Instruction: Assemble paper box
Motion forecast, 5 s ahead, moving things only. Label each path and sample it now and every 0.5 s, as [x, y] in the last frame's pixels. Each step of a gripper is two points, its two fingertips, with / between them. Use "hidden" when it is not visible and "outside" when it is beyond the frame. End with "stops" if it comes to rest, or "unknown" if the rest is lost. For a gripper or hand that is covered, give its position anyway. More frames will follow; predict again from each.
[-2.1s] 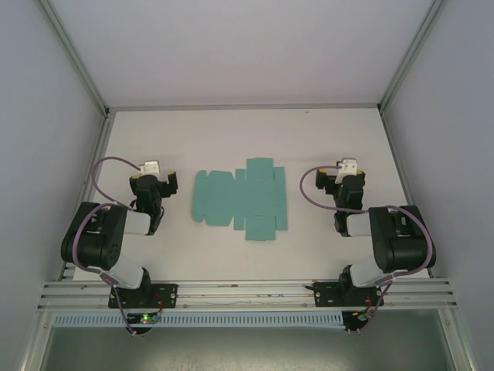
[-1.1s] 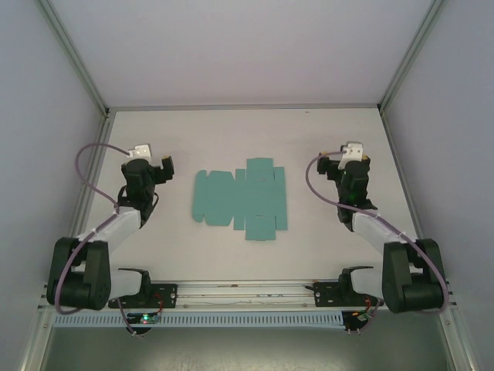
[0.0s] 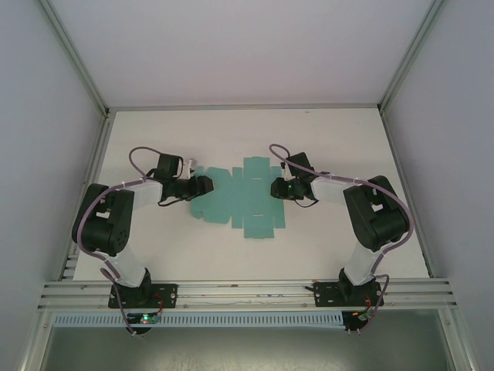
teal paper box: [238, 197] [235, 179] [233, 161] [231, 162] [236, 180] [243, 204] [240, 206] [240, 206] [238, 205] [240, 203] [241, 199]
robot's left gripper: [206, 191]/[215, 187] [211, 172]/[212, 172] [200, 159]/[200, 159] [197, 164]/[198, 164] [157, 194]/[180, 181] [182, 173]/[203, 162] [214, 164]/[228, 159] [226, 174]/[234, 170] [231, 167]/[232, 165] [195, 173]/[216, 165] [178, 198]/[199, 192]
robot's right gripper: [272, 190]/[278, 191] [279, 172]/[294, 173] [281, 169]/[288, 168] [277, 167]/[277, 167] [271, 177]/[271, 177] [260, 173]/[260, 173] [256, 171]/[256, 170] [256, 172]/[256, 171] [257, 173]/[257, 172] [262, 169]/[262, 169] [266, 172]/[266, 172]

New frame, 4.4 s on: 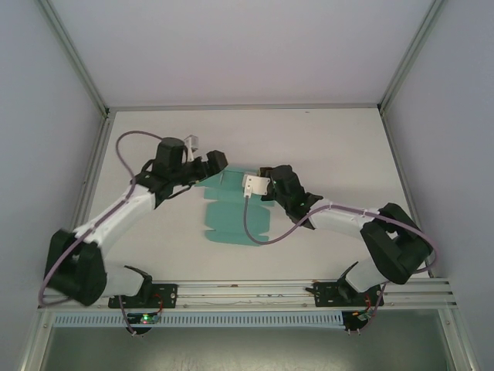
robot's left gripper: [208, 170]/[227, 160] [176, 202]/[198, 195] [195, 189]/[213, 186] [215, 188]/[224, 188] [217, 184]/[218, 184] [172, 182]/[197, 176] [162, 180]/[185, 168] [195, 178]/[208, 174] [217, 190]/[227, 191] [221, 192]/[228, 195] [227, 185]/[231, 187]

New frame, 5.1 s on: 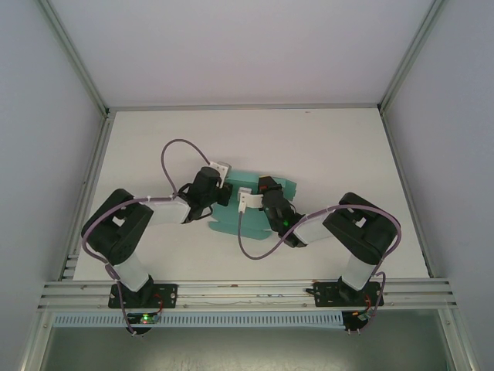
teal paper box: [247, 203] [247, 201] [246, 201] [244, 200] [241, 199] [239, 198] [239, 197] [241, 191] [243, 188] stops
robot's left gripper: [228, 184]/[231, 184] [228, 179]/[230, 179] [221, 179]/[229, 180] [227, 178]/[228, 178] [220, 176]/[221, 177] [219, 177]/[220, 177] [216, 182]/[217, 182] [222, 174]/[223, 174] [221, 171]/[222, 171] stops
robot's right gripper: [260, 178]/[260, 178] [260, 178]/[260, 178] [259, 178]/[259, 178] [258, 179]/[259, 175] [266, 170]/[289, 150] [271, 163]/[296, 150] [257, 163]/[284, 156] [263, 152]/[290, 162] [281, 158]/[311, 160] [286, 181]/[312, 181] [265, 172]/[289, 168]

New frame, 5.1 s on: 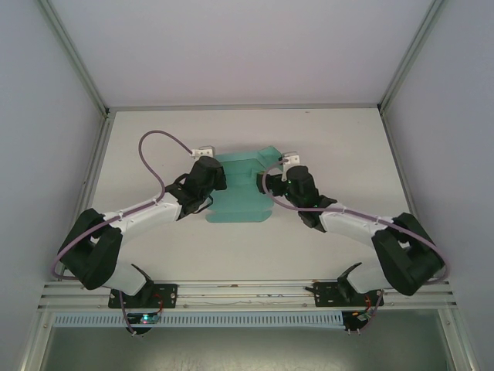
robot's right gripper: [260, 173]/[285, 169] [264, 172]/[290, 169] [298, 162]/[324, 157] [265, 182]/[275, 173] [250, 184]/[261, 173] [259, 169]/[261, 168] [266, 162]/[267, 162] [268, 163]/[270, 163] [261, 164]/[273, 162] [256, 165]/[281, 155] [260, 176]/[282, 162]

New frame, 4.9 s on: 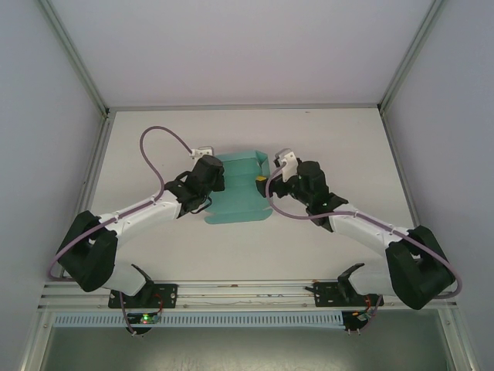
teal paper box: [238, 187] [237, 189] [238, 190] [239, 188] [243, 184] [249, 178] [249, 178] [247, 182] [248, 178] stops
robot's right gripper: [258, 176]/[281, 162] [282, 169]/[303, 156] [262, 175]/[275, 160] [249, 171]/[262, 161] [258, 160]/[264, 158] [265, 153]/[266, 153] [266, 153]/[267, 152] [258, 156]/[266, 153] [262, 155]/[263, 154] [262, 147]/[263, 147] [260, 151]/[262, 151]

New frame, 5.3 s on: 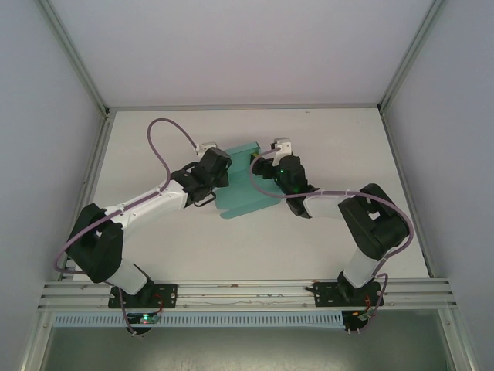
teal paper box: [244, 180] [235, 192] [227, 202] [227, 205] [232, 200] [233, 202] [233, 202] [233, 202] [233, 195] [233, 188] [233, 188]
robot's left gripper: [216, 170]/[218, 170] [214, 165]/[215, 165] [228, 178]/[228, 179] [241, 188]/[240, 189] [246, 187]/[244, 193] [252, 176]/[246, 198] [239, 140]/[251, 171] [135, 175]/[167, 169] [138, 186]/[168, 178] [158, 178]/[188, 177] [190, 168]/[212, 185]
robot's right gripper: [255, 153]/[275, 150] [258, 151]/[283, 141] [309, 162]/[337, 165] [314, 174]/[342, 178] [314, 177]/[341, 181] [311, 179]/[337, 183] [285, 180]/[310, 176] [239, 196]/[252, 186] [249, 188]/[251, 188] [252, 195]/[263, 194] [256, 172]/[274, 151]

